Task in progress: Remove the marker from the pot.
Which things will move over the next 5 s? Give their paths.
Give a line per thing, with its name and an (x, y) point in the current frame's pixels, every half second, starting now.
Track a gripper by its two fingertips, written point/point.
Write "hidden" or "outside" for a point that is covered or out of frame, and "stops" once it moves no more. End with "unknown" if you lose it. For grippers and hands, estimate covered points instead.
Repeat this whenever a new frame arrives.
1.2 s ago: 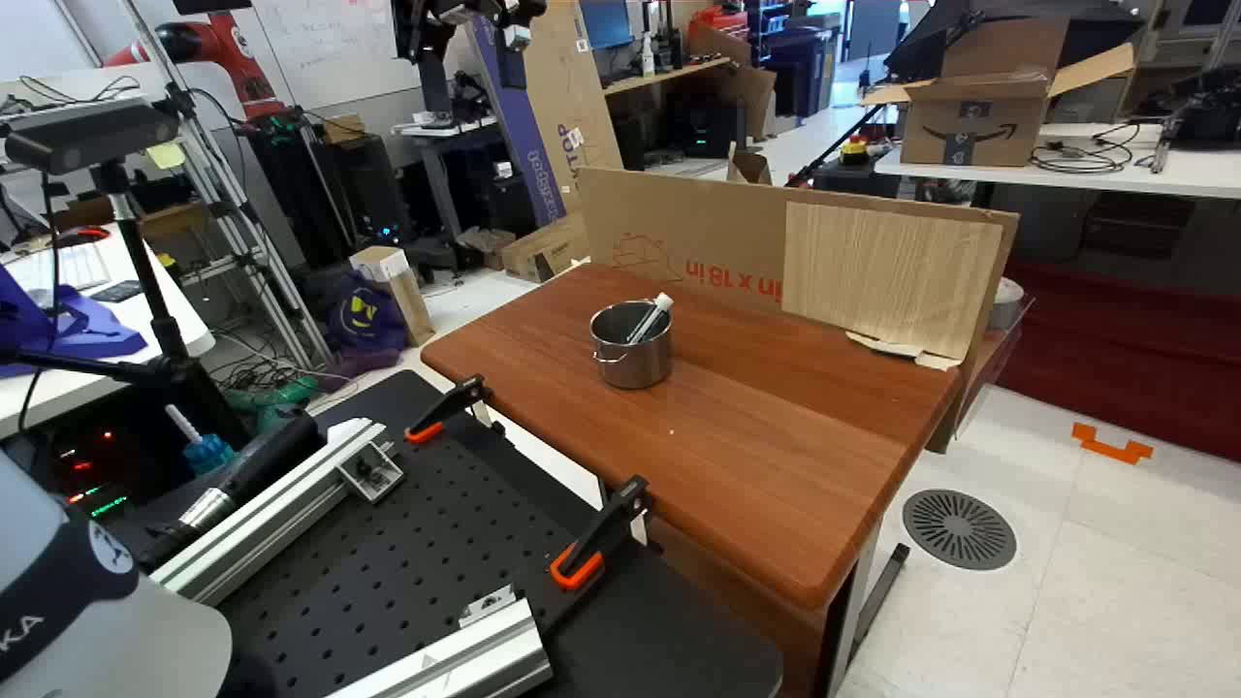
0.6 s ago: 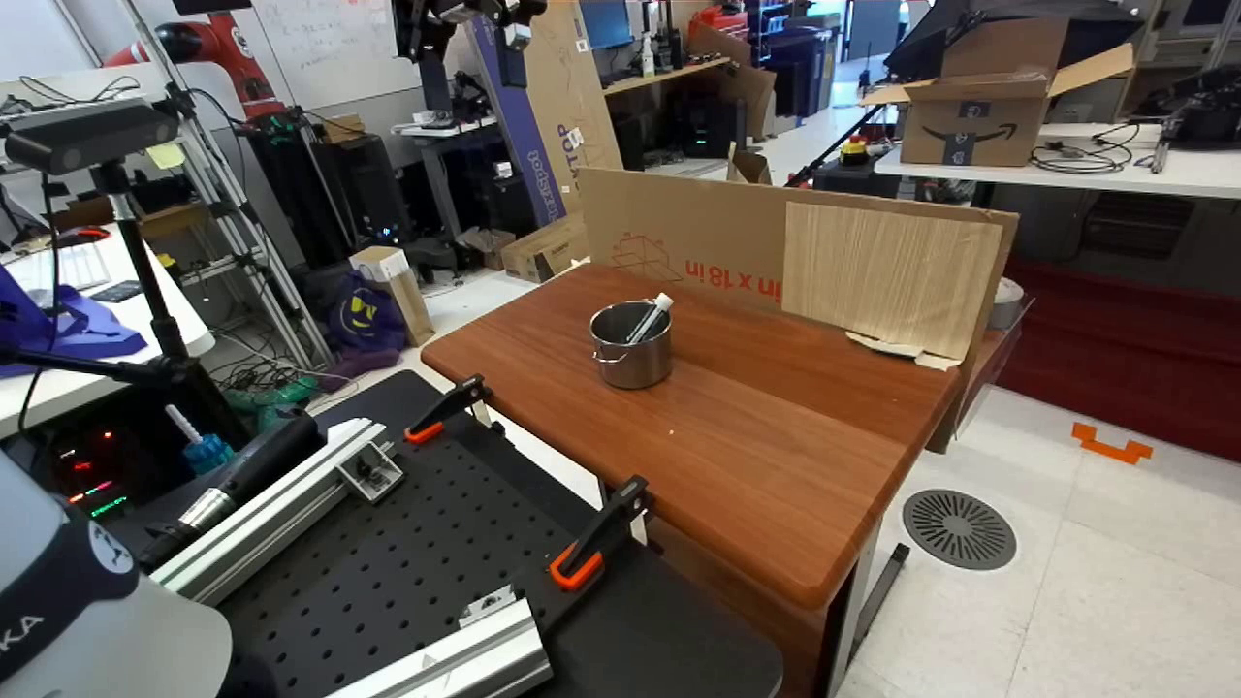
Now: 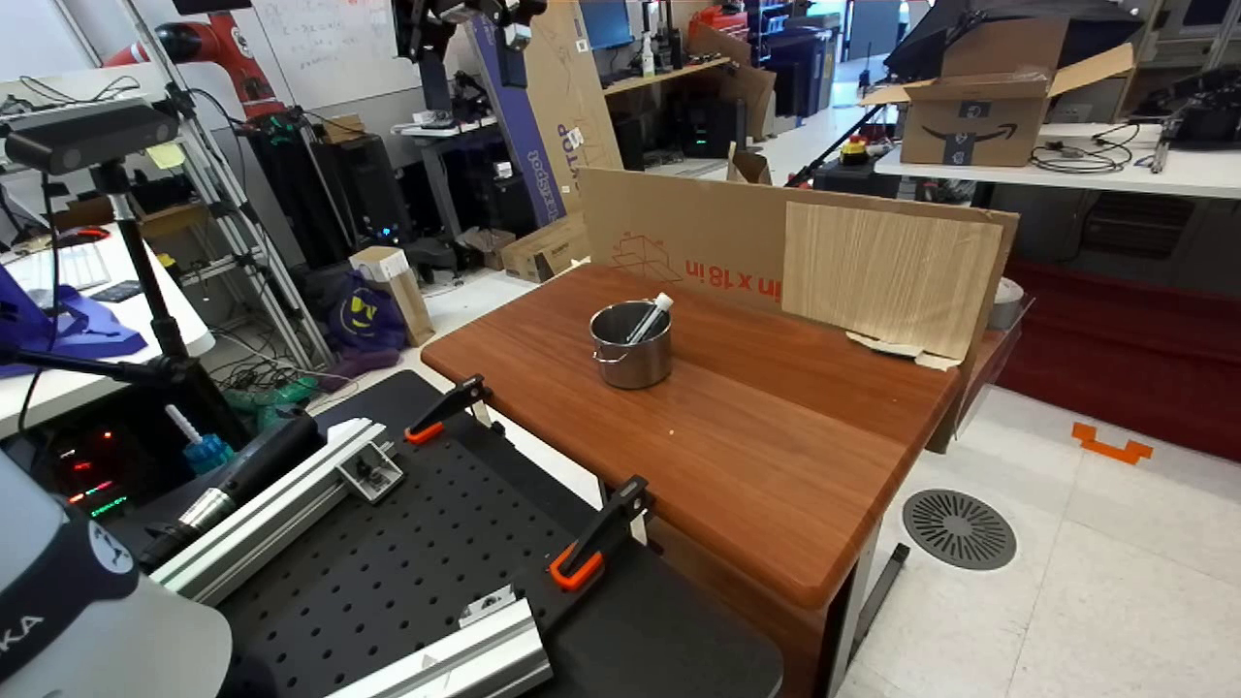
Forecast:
marker with black cap: (640, 334) (640, 334) (640, 334) (640, 334) (640, 334) (640, 334) (640, 334) (640, 334) (640, 334) (646, 316) (639, 269)
gripper: (515, 86)/(445, 109) (566, 88)/(496, 104) (621, 132)/(558, 127) (653, 190)/(597, 176) (677, 253)/(626, 232) (689, 284)/(638, 261) (690, 304)/(641, 280) (689, 311)/(652, 292) (680, 307)/(669, 301) (684, 300)/(673, 295) (686, 237)/(675, 232)

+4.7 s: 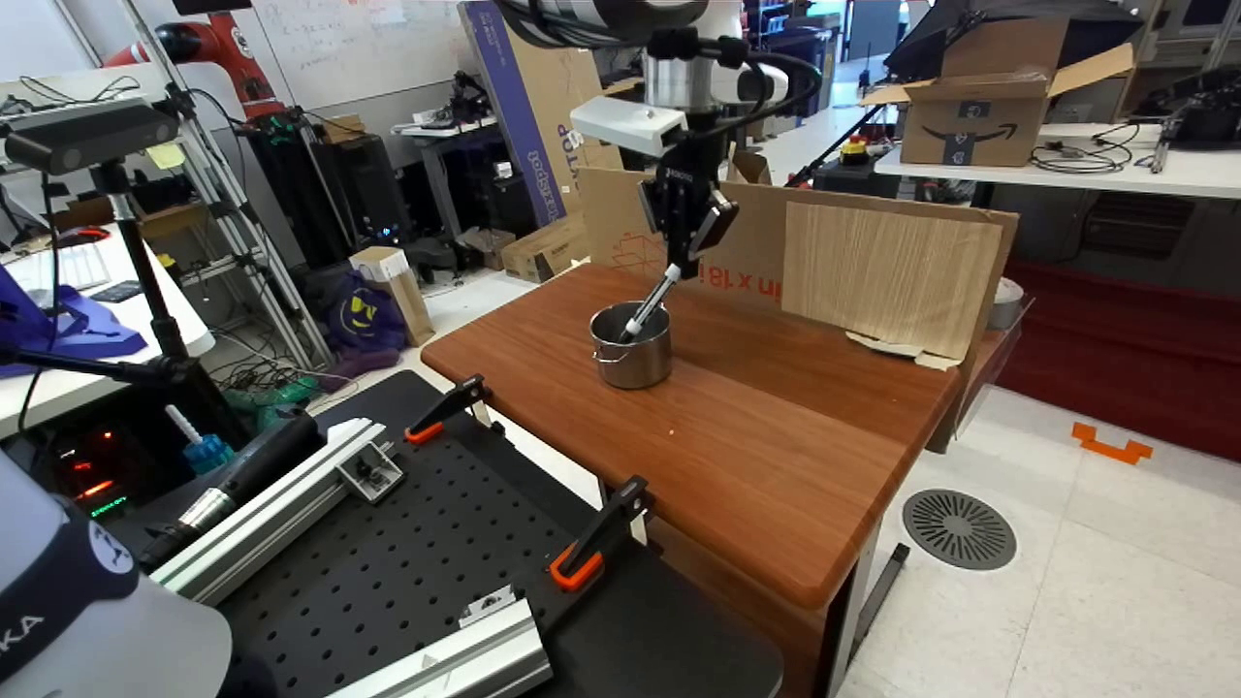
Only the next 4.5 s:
marker with black cap: (650, 306) (624, 250) (573, 252) (555, 284) (561, 316) (571, 328) stops
gripper: (689, 279)/(678, 273) (669, 210)/(658, 205) (613, 214)/(603, 210) (590, 258)/(580, 254) (602, 293)/(592, 289) (615, 318)/(605, 314) (626, 317)/(607, 310) (643, 312)/(603, 297) (646, 288)/(604, 274) (642, 282)/(600, 268)

